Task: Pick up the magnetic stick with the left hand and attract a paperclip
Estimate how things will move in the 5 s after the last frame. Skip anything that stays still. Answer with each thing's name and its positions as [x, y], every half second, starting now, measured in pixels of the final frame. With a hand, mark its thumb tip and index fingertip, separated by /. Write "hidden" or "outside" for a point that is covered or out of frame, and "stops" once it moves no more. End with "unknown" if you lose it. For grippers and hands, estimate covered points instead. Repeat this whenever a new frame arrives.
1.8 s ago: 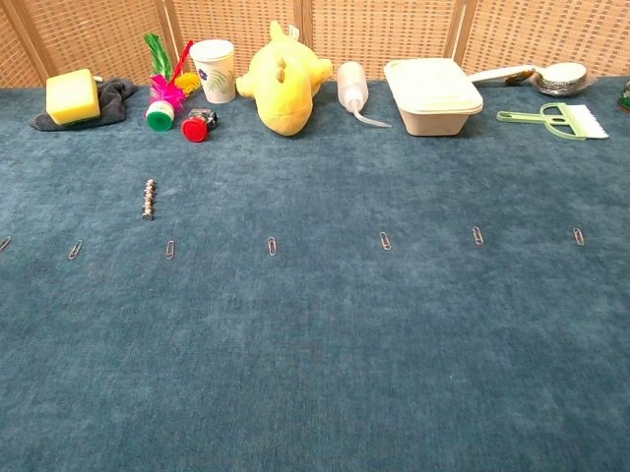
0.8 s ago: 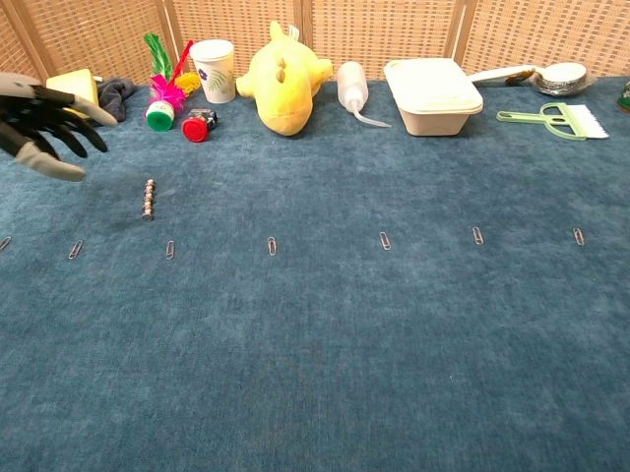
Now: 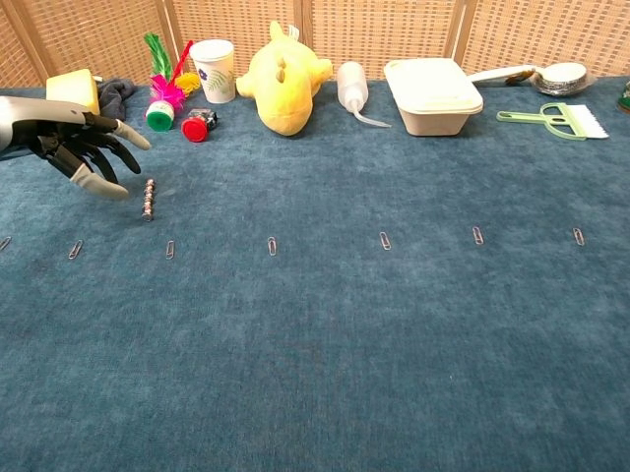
silver beaded magnetic stick: [149, 200] [149, 200] [149, 200] [150, 199] [153, 199] [153, 199] [153, 199] [153, 199] [153, 199] [160, 195] [169, 191]
left robot hand: [127, 195]/[150, 147] [146, 196]/[166, 148] [163, 197]/[183, 149] [175, 199]/[197, 148] [172, 198]/[204, 138] [136, 196]/[184, 114] [140, 206]/[190, 127] [147, 212]/[197, 134] [148, 213]/[197, 138] [158, 206]/[205, 130] [174, 199]/[216, 122]

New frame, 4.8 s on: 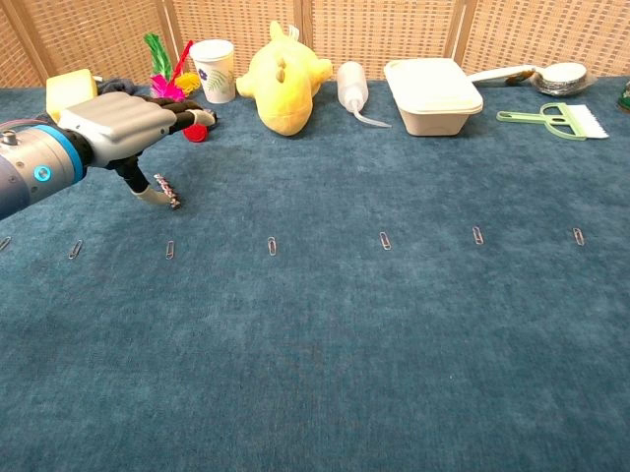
left robot hand: [170, 200]/[214, 122] [179, 198]/[219, 121] [190, 192]/[226, 116] [175, 180]/[200, 125] [122, 157]/[140, 122] [109, 163]/[111, 144] [122, 177]/[126, 160] [129, 174]/[134, 165] [142, 183]/[149, 174] [148, 184]/[154, 177] [152, 188]/[156, 180]

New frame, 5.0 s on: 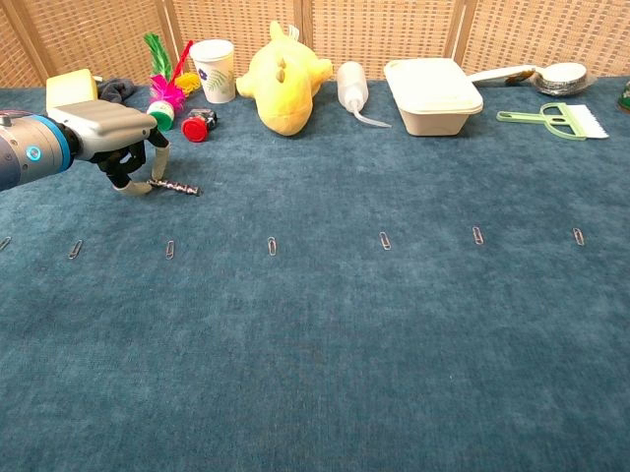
silver beaded magnetic stick: [173, 188] [173, 188] [176, 188] [172, 180] [159, 156] [132, 144] [135, 188] [140, 218] [138, 232] [147, 203] [172, 180]
metal paperclip: [170, 250] [170, 250] [170, 250] [170, 250] [170, 250] [170, 250] [170, 250] [170, 250] [171, 248] [180, 216] [202, 191]
left robot hand: [152, 188]/[156, 180] [152, 189]/[156, 181] [154, 189]/[156, 182] [150, 180]/[151, 174] [136, 156]/[138, 150] [106, 141]/[109, 134] [109, 180]/[113, 173] [116, 209]/[120, 205] [112, 221]/[117, 216] [122, 194]/[126, 189] [145, 161]/[166, 131]

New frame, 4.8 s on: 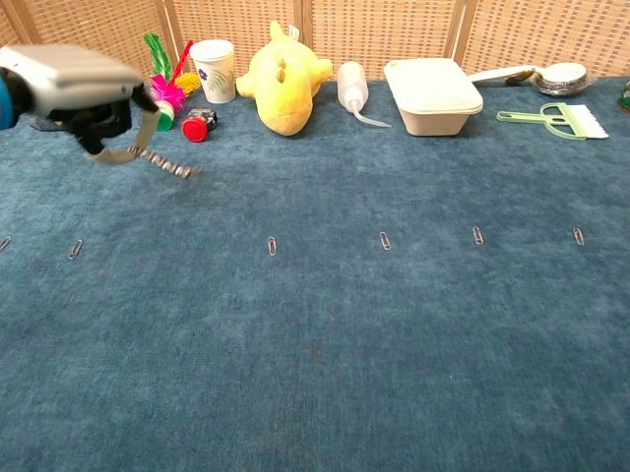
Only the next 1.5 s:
silver beaded magnetic stick: [160, 162] [190, 206] stops
metal paperclip: [194, 172] [214, 219] stops
left robot hand: [135, 155]/[139, 149] [160, 169]/[206, 104] [89, 155]/[122, 71] outside

